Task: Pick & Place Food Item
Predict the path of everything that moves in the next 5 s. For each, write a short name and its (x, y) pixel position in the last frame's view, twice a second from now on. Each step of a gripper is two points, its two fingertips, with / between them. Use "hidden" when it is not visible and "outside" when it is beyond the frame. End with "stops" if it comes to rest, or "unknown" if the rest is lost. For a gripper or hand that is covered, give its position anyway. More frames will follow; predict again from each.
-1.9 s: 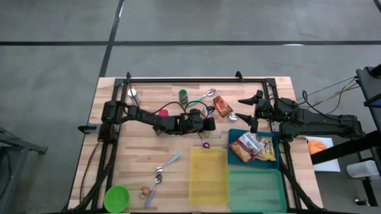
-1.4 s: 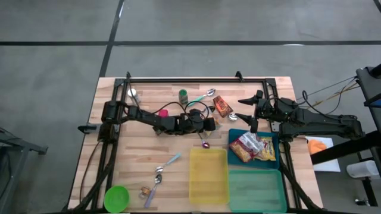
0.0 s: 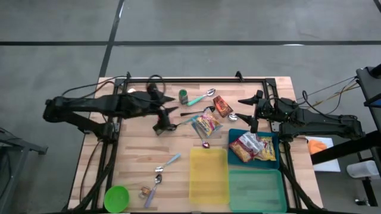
robot's left gripper: (174, 99)/(177, 106) (154, 101)/(157, 108) (152, 111)/(153, 119) (150, 112)/(151, 120) (151, 113)/(152, 121) (151, 114)/(152, 122) (152, 116)/(152, 123) (152, 120)/(152, 127) (149, 124)/(149, 131) stops
robot's right gripper: (235, 114)/(237, 102) (235, 114)/(237, 102) (235, 114)/(237, 102) (235, 114)/(237, 102) (235, 114)/(237, 102) (235, 114)/(237, 102) (235, 114)/(237, 102) (235, 114)/(237, 102) (231, 119)/(231, 107) (222, 125)/(223, 114) (216, 124)/(217, 113)

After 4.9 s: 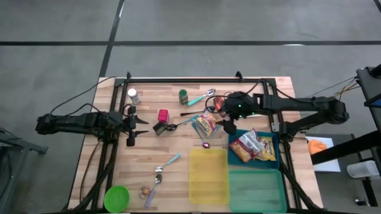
colorful snack bag: (207, 125) (207, 125) (207, 125) (207, 125) (207, 125) (208, 124) (208, 123) (208, 123) (211, 122) (217, 119) (226, 115)
robot's right gripper: (216, 124)/(217, 113) (219, 127)/(221, 117) (219, 130)/(221, 120) (218, 129)/(221, 120) (215, 130)/(218, 121) (215, 128)/(217, 122) (216, 125)/(216, 125) (216, 124)/(216, 124) (218, 125)/(218, 125) (227, 120)/(227, 120) (231, 115)/(231, 115)

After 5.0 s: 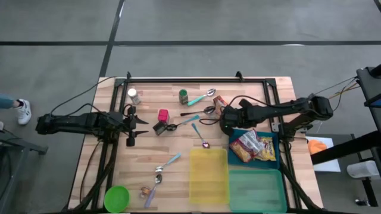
colorful snack bag: (226, 115) (227, 117) (233, 131) (241, 145) (242, 150) (240, 151) stops
robot's right gripper: (231, 115)/(231, 115) (233, 112)/(233, 112) (241, 126)/(241, 126) (253, 143)/(253, 143) (249, 150)/(249, 149) (248, 150)/(248, 150) (249, 150)/(249, 150) (247, 152)/(248, 148) (247, 154)/(249, 146) (245, 151)/(248, 143) (238, 142)/(241, 133)

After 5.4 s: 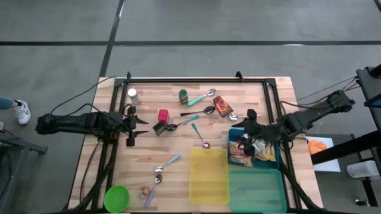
robot's right gripper: (230, 136)/(231, 127) (225, 123)/(226, 115) (224, 116)/(226, 109) (224, 112)/(227, 105) (211, 101)/(214, 94) (194, 96)/(198, 89) (182, 95)/(188, 86) (179, 93)/(186, 85) stops

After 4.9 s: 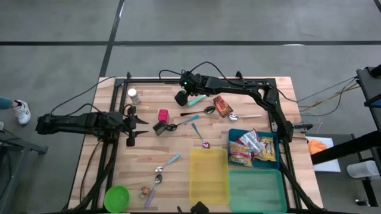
green-lidded spice jar: (183, 97) (183, 97) hidden hidden hidden hidden hidden hidden hidden (214, 119) (244, 151)
robot's right gripper: (179, 94)/(186, 86) (180, 92)/(188, 87) (178, 95)/(186, 89) (178, 97)/(186, 91) (178, 98)/(186, 92) (180, 98)/(186, 94) (180, 98)/(186, 94) (180, 97)/(185, 93) (186, 103)/(191, 97) (213, 124)/(217, 117) (244, 155)/(245, 147)

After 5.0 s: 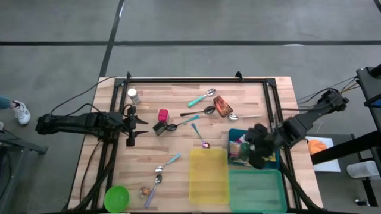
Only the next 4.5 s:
green-lidded spice jar: (244, 151) (252, 174) (253, 179) (253, 181) stops
robot's right gripper: (244, 155)/(245, 147) (252, 177)/(254, 170) (250, 185)/(253, 177) (252, 185)/(257, 178) (252, 184)/(257, 177) (251, 184)/(257, 177) (250, 186)/(259, 175) (251, 185)/(259, 173) (244, 161)/(252, 149) (232, 134)/(242, 122)

